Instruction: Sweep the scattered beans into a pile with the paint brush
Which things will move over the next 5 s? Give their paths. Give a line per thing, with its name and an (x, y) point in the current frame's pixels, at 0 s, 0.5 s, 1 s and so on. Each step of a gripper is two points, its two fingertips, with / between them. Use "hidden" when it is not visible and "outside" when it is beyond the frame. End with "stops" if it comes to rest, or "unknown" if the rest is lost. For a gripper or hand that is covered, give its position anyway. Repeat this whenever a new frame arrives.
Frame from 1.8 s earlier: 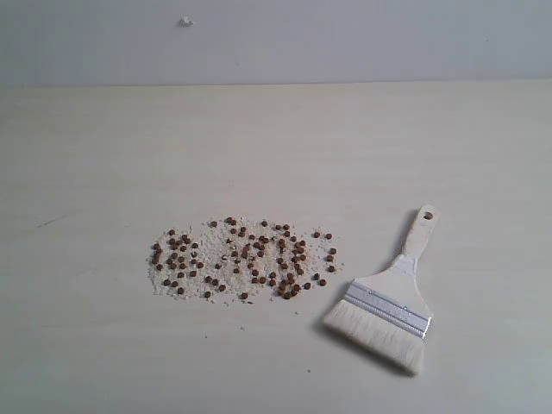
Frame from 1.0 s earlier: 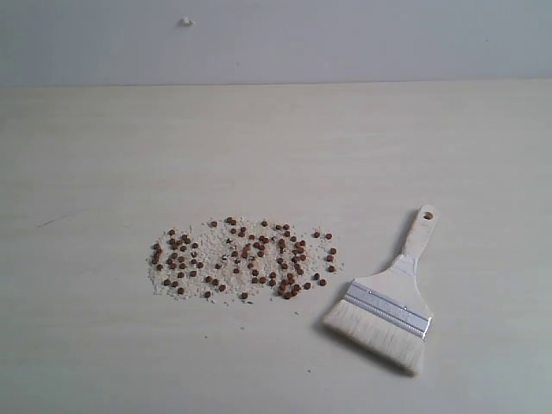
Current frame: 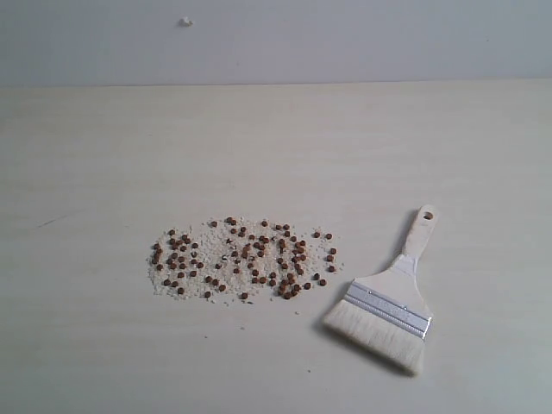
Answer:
robot's right gripper: outside outside outside outside outside (457, 24)/(457, 24) (367, 150)/(367, 150) (407, 194)/(407, 195) (367, 220)/(368, 220) (353, 222)/(353, 222) (370, 217)/(381, 222)

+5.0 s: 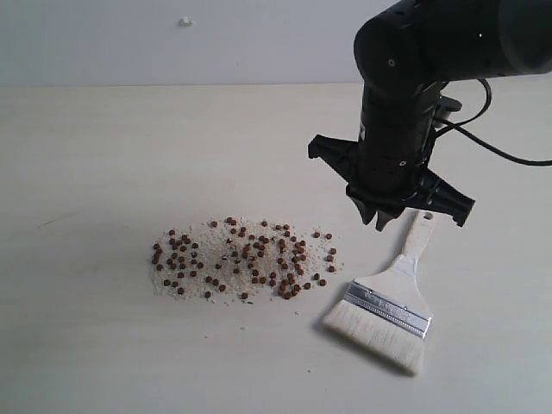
robot's right gripper: (370, 217)/(381, 222) (374, 249)/(412, 268) (387, 239)/(419, 253) (381, 243)/(419, 260) (380, 246)/(421, 263) (383, 242)/(435, 266) (378, 239)/(429, 262) (383, 246)/(436, 268) (383, 247)/(436, 269) (383, 252)/(434, 277) (379, 247)/(429, 272)

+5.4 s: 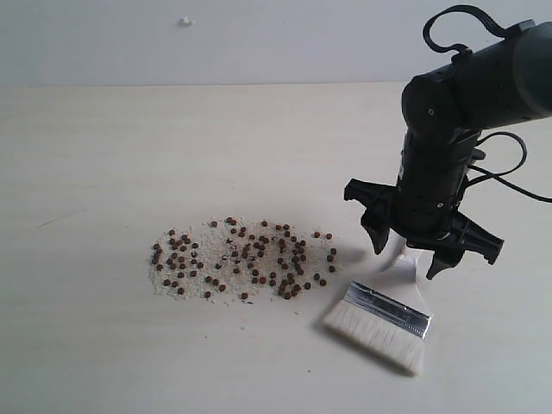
robot's right gripper: (382, 249)/(432, 273) (381, 254)/(430, 280) (381, 258)/(428, 283) (387, 268)/(431, 289) (387, 269)/(432, 290) (384, 269)/(430, 288) (384, 269)/(426, 287) (385, 270)/(422, 285) (384, 269)/(420, 285) (384, 269)/(420, 284) (378, 263)/(413, 279)

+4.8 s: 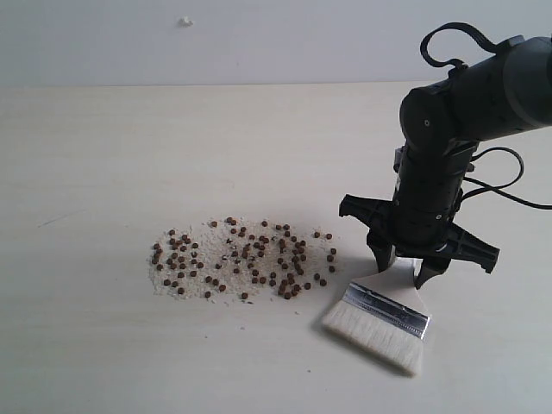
white paint brush: (386, 302) (383, 287) (428, 282) (473, 276) (491, 271) (492, 271) (493, 270) (494, 264) (476, 249) (453, 217) (435, 186)
robot's right gripper: (384, 269)/(420, 284) (375, 254)/(410, 268) (428, 260)/(465, 253) (444, 258)/(479, 247) (465, 257)/(500, 243) (463, 256)/(497, 242) (464, 257)/(497, 241) (464, 253)/(492, 232) (441, 228)/(470, 208) (423, 196)/(453, 177) (411, 167)/(444, 147)

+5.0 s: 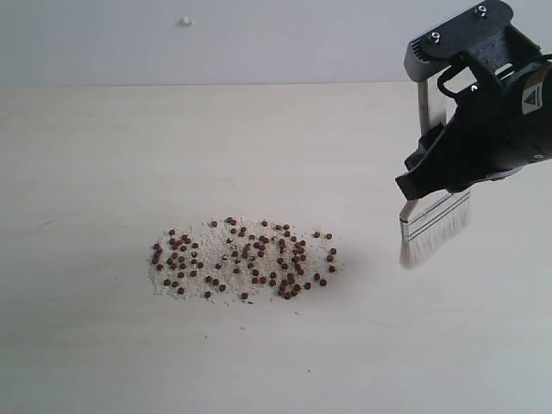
white paint brush: (434, 184) (412, 190) (384, 194) (348, 198) (310, 204) (309, 194) (309, 170) (307, 166) (310, 176) (313, 134) (298, 136)
robot's left gripper: outside outside outside outside (140, 99)/(140, 100) (203, 139)/(203, 139) (221, 89)/(223, 95) (273, 103)/(287, 121) (283, 147)/(289, 164) (275, 202)/(276, 207) (286, 193)/(298, 245)
robot's right gripper: (410, 168)/(442, 148) (387, 182)/(417, 162) (366, 186)/(392, 164) (323, 193)/(341, 162) (293, 222)/(303, 187) (287, 207)/(301, 178) (291, 163)/(316, 147) (289, 152)/(315, 139) (295, 175)/(319, 157) (299, 119)/(329, 117) (283, 116)/(312, 118)

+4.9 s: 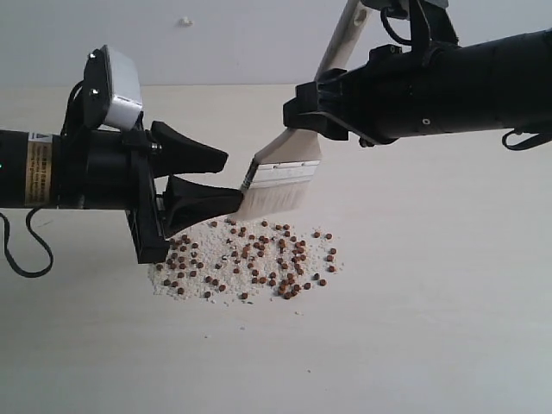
white paint brush: (298, 136) (297, 136) (294, 136) (292, 135) (295, 133) (290, 132) (249, 142) (210, 151) (201, 148) (198, 168) (198, 169)
robot's left gripper: (277, 191)/(289, 242) (313, 177)/(338, 223) (316, 189)/(341, 232) (328, 201)/(336, 214) (332, 198)/(339, 210) (329, 192)/(337, 204) (270, 178)/(272, 189) (243, 210)/(242, 222) (238, 203)/(238, 212) (231, 222)/(230, 232) (232, 222)/(231, 232)
robot's right gripper: (282, 117)/(312, 119) (282, 116)/(311, 117) (280, 116)/(309, 117) (279, 115)/(308, 117) (275, 122)/(321, 118) (305, 64)/(358, 55) (437, 93)/(500, 76) (378, 102)/(428, 90) (363, 61)/(369, 58) (291, 118)/(293, 116) (274, 138)/(288, 120)

